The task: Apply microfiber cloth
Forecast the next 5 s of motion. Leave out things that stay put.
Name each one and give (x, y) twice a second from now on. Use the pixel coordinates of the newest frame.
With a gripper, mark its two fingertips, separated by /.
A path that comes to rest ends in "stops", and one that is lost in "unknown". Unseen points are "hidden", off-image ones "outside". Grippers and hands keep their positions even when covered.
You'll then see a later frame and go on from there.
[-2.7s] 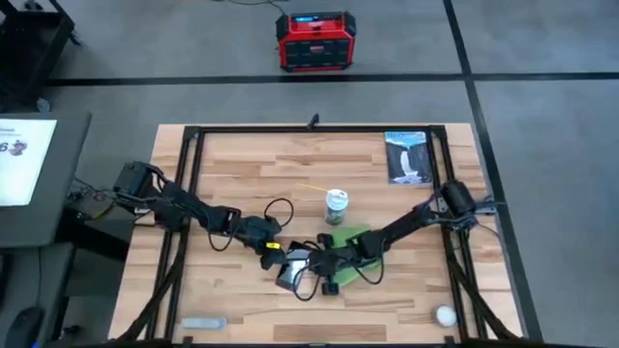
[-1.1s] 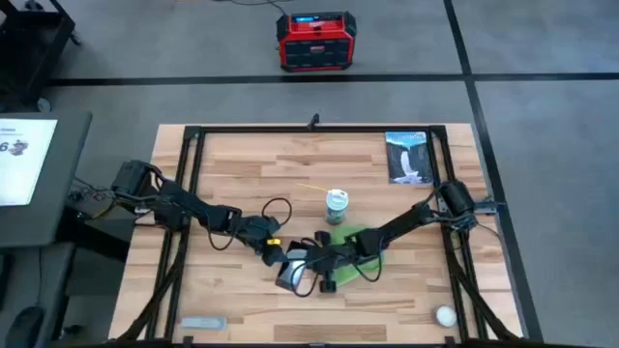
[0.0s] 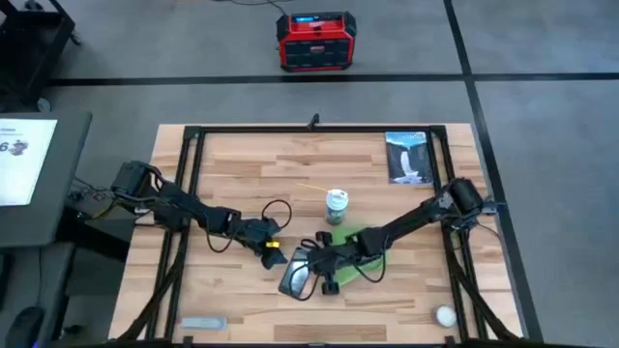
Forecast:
smartphone: (296, 273) (294, 272) (292, 272) (289, 269) (288, 268) (288, 267) (287, 263) (280, 251) (276, 246) (276, 246) (285, 256)
left gripper: (288, 260)/(286, 264) (288, 260)/(286, 264) (288, 261)/(286, 265) (287, 261)/(285, 265) (287, 261)/(285, 265) (285, 262)/(283, 266) (285, 261)/(283, 266) (280, 247)/(277, 253) (276, 243)/(273, 249) (276, 243)/(273, 248) (284, 252)/(280, 258)
right gripper: (304, 264)/(305, 269) (300, 264)/(301, 269) (297, 264)/(298, 269) (293, 262)/(294, 267) (292, 260)/(293, 265) (292, 259)/(293, 264) (290, 255)/(291, 261) stops

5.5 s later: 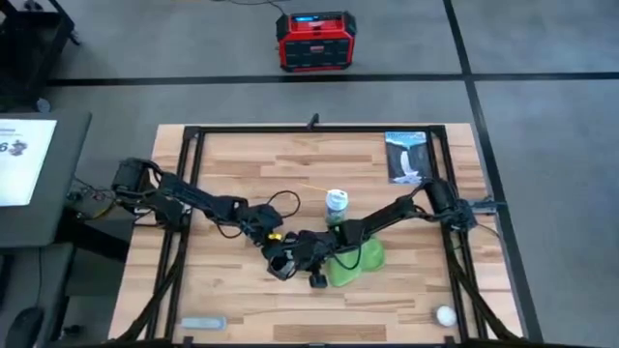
smartphone: (286, 257) (286, 258) (286, 257) (289, 257) (295, 248) (290, 227) (279, 204) (270, 187) (266, 181) (262, 168) (262, 165)
left gripper: (285, 254)/(281, 260) (285, 257)/(281, 262) (285, 256)/(282, 261) (287, 253)/(285, 258) (291, 246)/(290, 251) (285, 227)/(286, 232) (275, 207)/(277, 210) (266, 191)/(269, 194) (262, 186)/(265, 189) (259, 173)/(262, 176) (259, 171)/(262, 174)
right gripper: (289, 250)/(291, 260) (289, 250)/(291, 260) (289, 250)/(291, 260) (294, 250)/(296, 259) (302, 253)/(304, 259) (322, 251)/(324, 254) (338, 246)/(339, 247) (345, 241)/(346, 243) (366, 232)/(367, 234) (353, 219)/(354, 221) (338, 208)/(339, 210)

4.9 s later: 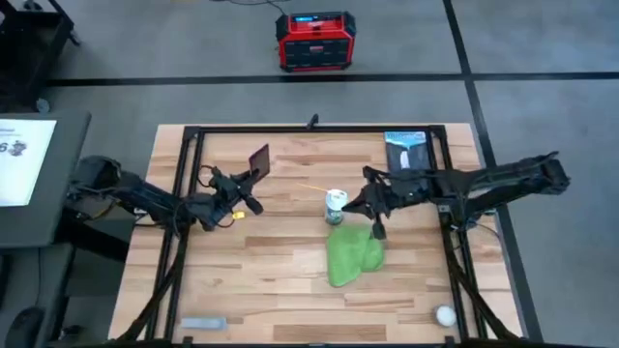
smartphone: (259, 163) (274, 171) (267, 171) (274, 174) (274, 176) stops
left gripper: (256, 169)/(259, 172) (270, 177)/(273, 180) (265, 177)/(268, 180) (271, 180)/(274, 183) (271, 182)/(274, 185) stops
right gripper: (341, 208)/(342, 210) (323, 211)/(324, 213) (329, 209)/(330, 211) (333, 193)/(336, 198) (333, 192)/(338, 199) (334, 191)/(340, 199) (335, 189)/(341, 200) (334, 190)/(341, 200) stops

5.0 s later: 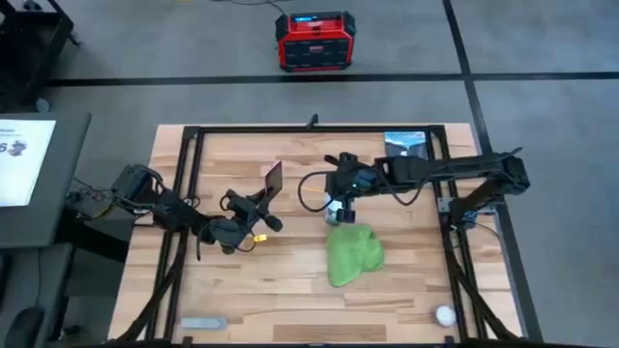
smartphone: (274, 181) (275, 183) (275, 183) (275, 183) (276, 183) (289, 186) (300, 190) (304, 192) (293, 188) (287, 190) (284, 190)
spray can with straw: (336, 207) (336, 207) (336, 207) (336, 207) (344, 211) stops
left gripper: (271, 187)/(274, 189) (272, 189)/(275, 191) (272, 189)/(275, 191) (272, 189)/(275, 191) (273, 189)/(276, 191) (286, 192)/(289, 195) (297, 196)/(300, 199) (301, 197)/(304, 200) (290, 193)/(293, 196) (282, 195)/(285, 198) (279, 195)/(282, 198)
right gripper: (332, 194)/(338, 201) (332, 194)/(338, 201) (332, 194)/(338, 201) (333, 194)/(339, 201) (341, 197)/(347, 204) (342, 197)/(348, 204) (343, 197)/(349, 204) (343, 194)/(349, 201) (349, 182)/(353, 190) (373, 168)/(374, 176) (379, 199)/(379, 206)

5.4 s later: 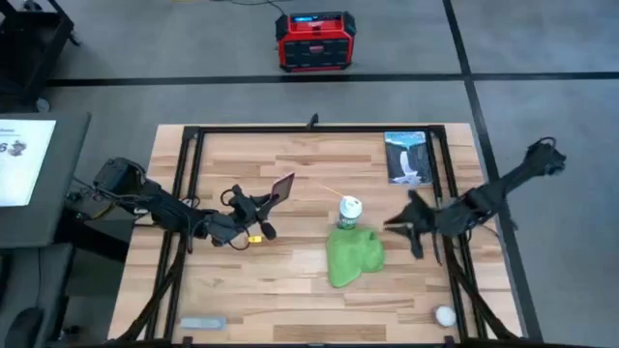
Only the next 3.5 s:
green microfiber cloth: (354, 254) (354, 254) (354, 254) (354, 254) (352, 254) (341, 255) (324, 261) (310, 247)
right gripper: (383, 223)/(384, 229) (369, 249)/(370, 257) (363, 246)/(363, 261) (361, 243)/(361, 261) (355, 246)/(355, 256) (345, 250)/(345, 254) (332, 250)/(332, 254) (320, 236)/(320, 241)

